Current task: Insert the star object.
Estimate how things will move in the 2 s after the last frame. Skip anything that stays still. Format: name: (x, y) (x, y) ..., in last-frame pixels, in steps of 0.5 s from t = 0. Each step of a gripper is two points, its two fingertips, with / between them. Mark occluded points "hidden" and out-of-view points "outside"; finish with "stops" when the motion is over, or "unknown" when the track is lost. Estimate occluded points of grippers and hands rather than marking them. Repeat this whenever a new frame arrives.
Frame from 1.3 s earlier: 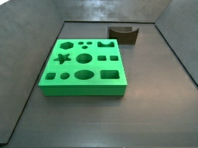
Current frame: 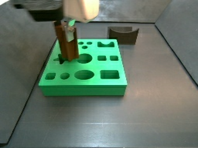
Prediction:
brown star peg: (67, 42) (62, 42) (59, 43) (61, 43) (63, 45)
green shape-sorter board: (84, 66) (84, 66) (85, 66) (87, 65) (88, 65)
robot gripper: (71, 40)/(64, 34) (65, 42)/(60, 35) (60, 43)/(57, 36) (63, 43)/(59, 36) (66, 45)/(62, 38)

